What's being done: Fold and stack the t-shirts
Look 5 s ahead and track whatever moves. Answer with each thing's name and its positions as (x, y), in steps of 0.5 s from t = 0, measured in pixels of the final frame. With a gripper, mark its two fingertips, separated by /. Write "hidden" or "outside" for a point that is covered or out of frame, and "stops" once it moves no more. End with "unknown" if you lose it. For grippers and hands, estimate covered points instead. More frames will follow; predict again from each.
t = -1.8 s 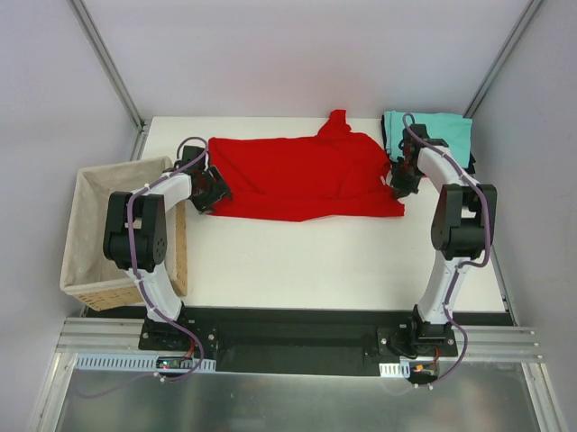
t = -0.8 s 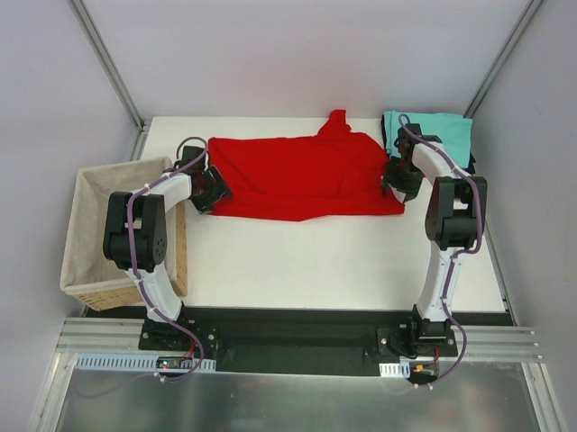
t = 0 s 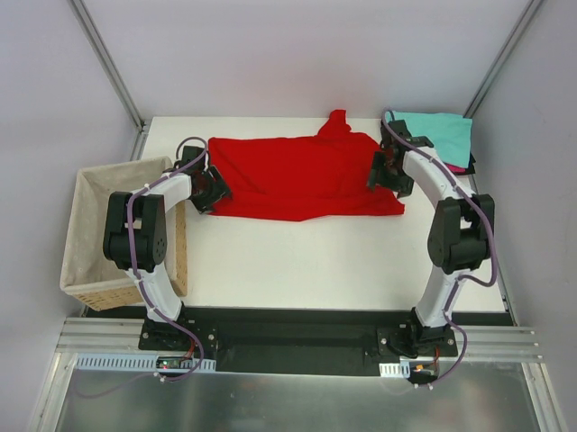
red t-shirt: (306, 175) (306, 175) (306, 175) (306, 176) (306, 180) (306, 192) (306, 202) stops
wicker basket with cloth liner: (127, 233) (127, 233) (127, 233) (127, 233) (127, 233) (127, 233) (127, 233) (127, 232) (130, 228) (133, 224) (134, 223)
robot's left gripper: (214, 209)/(230, 198) (214, 209)/(230, 198) (214, 209)/(230, 198) (214, 209)/(230, 199) (213, 214)/(229, 204) (210, 228)/(227, 218) (208, 244)/(225, 234) (208, 230)/(226, 220) (207, 233)/(222, 225) (210, 225)/(223, 218) (213, 225)/(225, 218)
robot's right gripper: (375, 191)/(398, 196) (374, 201)/(396, 205) (374, 206)/(396, 210) (374, 211)/(396, 216) (375, 218)/(396, 223) (375, 232)/(397, 238) (379, 249)/(401, 255) (381, 226)/(405, 232) (378, 239)/(401, 244) (374, 242)/(397, 246) (372, 242)/(395, 246)

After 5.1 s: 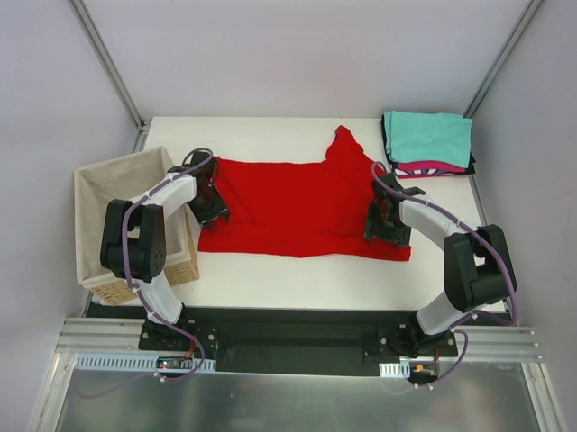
wicker basket with cloth liner: (134, 223) (136, 222) (137, 221) (138, 220) (139, 219) (140, 217) (143, 213) (146, 208) (149, 204) (145, 210) (146, 216)
robot's left gripper: (215, 227)/(226, 222) (220, 227)/(222, 225) (222, 222)/(223, 221) (222, 222)/(223, 221) (223, 216)/(223, 216) (224, 211)/(224, 211) (222, 205)/(222, 205) (217, 197)/(218, 196) (218, 194)/(219, 194) (212, 204)/(238, 189) (238, 246)/(262, 232)
robot's right gripper: (372, 242)/(395, 246) (372, 243)/(394, 247) (372, 242)/(395, 246) (376, 251)/(400, 255) (375, 254)/(398, 258) stops

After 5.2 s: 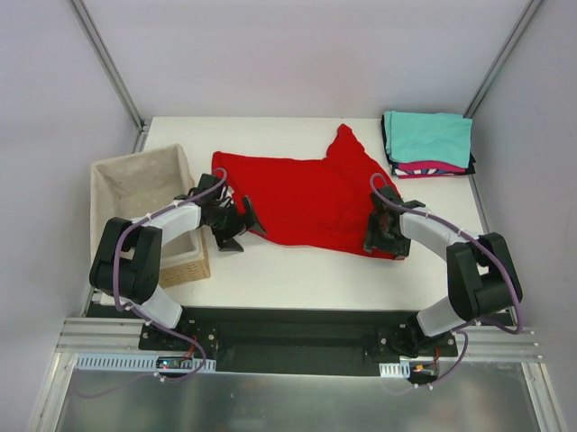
wicker basket with cloth liner: (147, 217) (150, 221) (151, 222) (151, 222) (151, 223) (151, 224) (150, 225) (145, 221) (138, 214) (136, 193) (140, 158)
robot's left gripper: (244, 248)/(267, 232) (273, 208)/(293, 198) (225, 204)/(256, 194) (166, 225)/(201, 212) (166, 256)/(202, 243) (184, 252)/(217, 240) (194, 245)/(226, 233) (200, 245)/(202, 244) (174, 246)/(176, 245) (174, 207)/(176, 206) (175, 176)/(177, 176)

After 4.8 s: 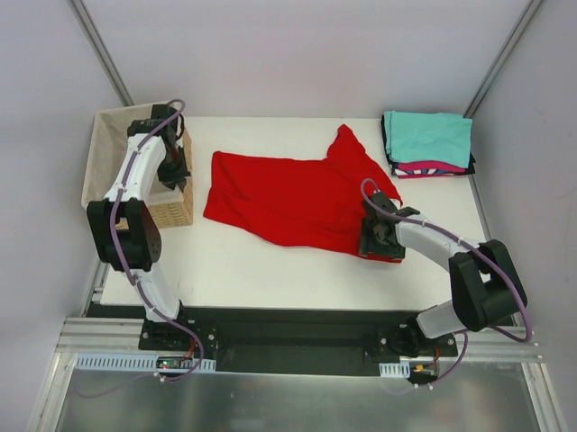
wicker basket with cloth liner: (139, 167) (141, 147) (139, 143) stops
robot's left gripper: (175, 191)/(177, 190) (173, 170)/(175, 170) (168, 165)/(171, 165) (146, 170)/(173, 156) (138, 145)/(166, 128) (190, 159)/(225, 151) (190, 236)/(222, 228) (199, 239)/(230, 231) (212, 207)/(242, 199) (223, 210)/(250, 202) (216, 225)/(244, 214)
robot's right gripper: (367, 255)/(390, 257) (367, 255)/(390, 257) (367, 255)/(390, 257) (367, 255)/(390, 257) (365, 255)/(388, 257) (366, 254)/(390, 255) (366, 228)/(392, 231) (349, 235)/(374, 236) (349, 233)/(373, 233) (354, 233)/(379, 233) (356, 234)/(381, 233)

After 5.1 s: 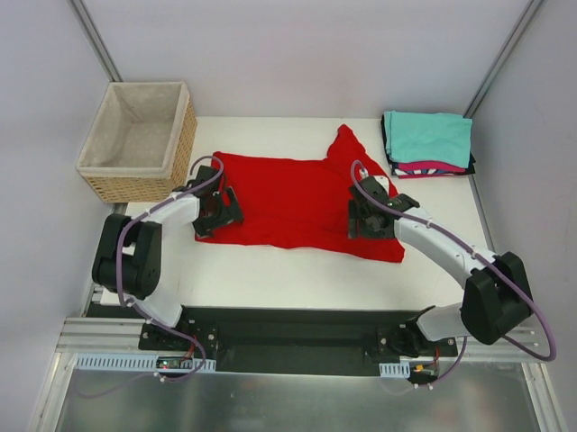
red t-shirt: (306, 200) (299, 205) (299, 205) (299, 205) (300, 205) (305, 207) (309, 209) (310, 211) (310, 211) (310, 211) (306, 213)
robot's left gripper: (213, 234)/(240, 222) (203, 250)/(232, 237) (203, 244)/(231, 231) (203, 245)/(231, 231) (200, 253)/(228, 240) (196, 254)/(225, 241) (193, 255)/(221, 242) (206, 238)/(234, 224) (219, 257)/(245, 242) (221, 254)/(246, 238) (200, 260)/(226, 242)
robot's right gripper: (357, 234)/(382, 234) (360, 239)/(386, 239) (368, 248)/(393, 247) (376, 251)/(401, 248) (380, 252)/(404, 248) (396, 251)/(418, 247) (406, 254)/(427, 247) stops

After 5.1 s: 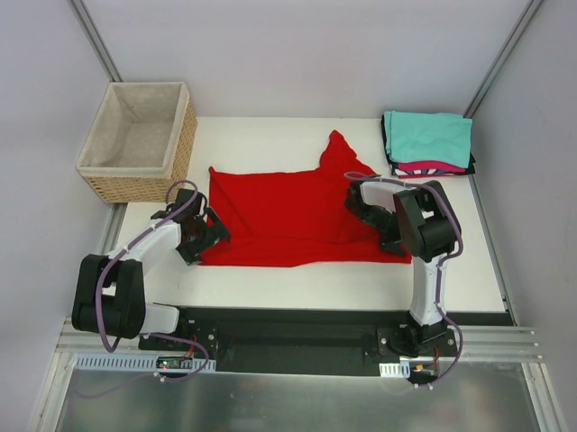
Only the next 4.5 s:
robot's left gripper: (198, 260)/(224, 242) (194, 262)/(219, 243) (198, 245)/(224, 228) (201, 215)/(230, 201) (201, 219)/(230, 205) stops
robot's right gripper: (406, 253)/(427, 247) (406, 253)/(427, 247) (391, 225)/(414, 223) (364, 209)/(394, 210) (329, 225)/(356, 228) (336, 218)/(364, 221) (337, 232)/(363, 235) (335, 235)/(361, 238) (336, 233)/(359, 237) (347, 237)/(347, 237)

